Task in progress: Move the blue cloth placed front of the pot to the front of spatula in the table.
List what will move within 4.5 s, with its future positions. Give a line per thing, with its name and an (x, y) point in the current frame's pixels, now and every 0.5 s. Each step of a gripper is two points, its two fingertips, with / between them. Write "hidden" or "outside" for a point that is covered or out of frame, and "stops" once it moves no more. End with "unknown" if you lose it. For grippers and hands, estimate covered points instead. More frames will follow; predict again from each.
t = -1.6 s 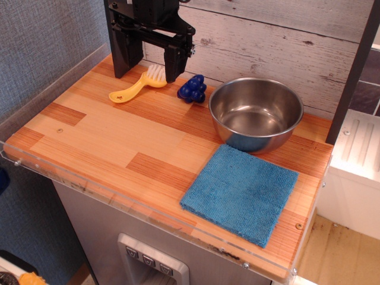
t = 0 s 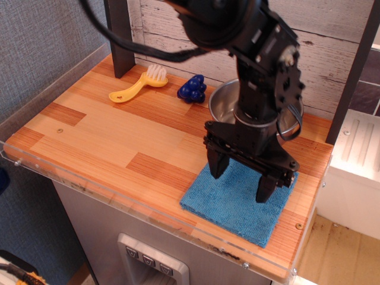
blue cloth: (240, 193) (240, 192) (240, 191) (217, 176) (147, 147) (104, 150) (87, 144) (80, 140) (73, 141) (74, 141)
steel pot: (256, 115) (256, 115) (256, 115) (256, 114) (252, 107) stops
black robot gripper: (216, 177)/(261, 202) (216, 182)/(258, 206) (216, 188)/(255, 210) (194, 172)/(228, 193) (125, 144)/(156, 159) (82, 149)/(111, 165) (66, 142)/(92, 157) (58, 137)/(82, 153) (41, 128)/(70, 142) (24, 100)/(59, 113)

